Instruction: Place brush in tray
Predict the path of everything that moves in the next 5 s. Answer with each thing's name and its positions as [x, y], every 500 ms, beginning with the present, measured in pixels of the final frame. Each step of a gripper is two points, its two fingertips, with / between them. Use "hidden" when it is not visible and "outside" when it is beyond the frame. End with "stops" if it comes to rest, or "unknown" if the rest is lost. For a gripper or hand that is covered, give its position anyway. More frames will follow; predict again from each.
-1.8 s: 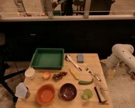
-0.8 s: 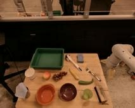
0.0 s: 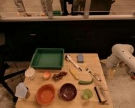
robot's right gripper: [108, 79]/[100, 63] [108, 79]/[100, 63] [108, 79]/[100, 63] [108, 79]/[100, 63] [108, 79]/[100, 63] [108, 79]/[100, 63] [108, 79]/[100, 63] [107, 78]/[100, 63] [102, 77]/[97, 61] [97, 75]/[97, 61] [96, 75]/[97, 61]

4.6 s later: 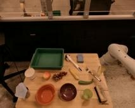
robot's right gripper: [96, 75]/[97, 61] [96, 75]/[97, 61] [91, 74]/[94, 61] [87, 74]/[90, 61] [85, 73]/[88, 61] [82, 70]/[85, 63] [80, 69]/[82, 62] [76, 67]/[79, 61] [75, 68]/[78, 62] [73, 68]/[77, 62] [73, 66]/[75, 64]

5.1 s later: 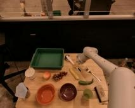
white dish brush: [73, 63] [74, 63] [77, 62] [79, 60] [80, 57] [77, 56] [73, 54] [70, 54] [69, 53] [66, 53] [62, 52]
robot's right gripper: [74, 65]/[74, 64] [76, 65]/[76, 64] [79, 63]/[79, 63] [80, 62]/[81, 61] [81, 59]/[81, 59] [78, 58]/[79, 57] [73, 56]/[73, 55] [72, 55]/[72, 55] [72, 55]/[72, 55] [69, 55]/[69, 54] [64, 54]/[64, 53]

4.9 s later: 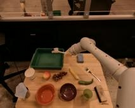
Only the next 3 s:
white dish brush: [62, 52] [60, 53] [57, 53] [56, 53] [55, 53] [54, 53] [53, 54]
robot's right gripper: [65, 54]/[65, 53] [62, 54]/[62, 53] [59, 55]/[59, 54] [57, 55]/[57, 54] [57, 55]/[57, 54] [56, 55]/[57, 55] [54, 55]/[54, 55]

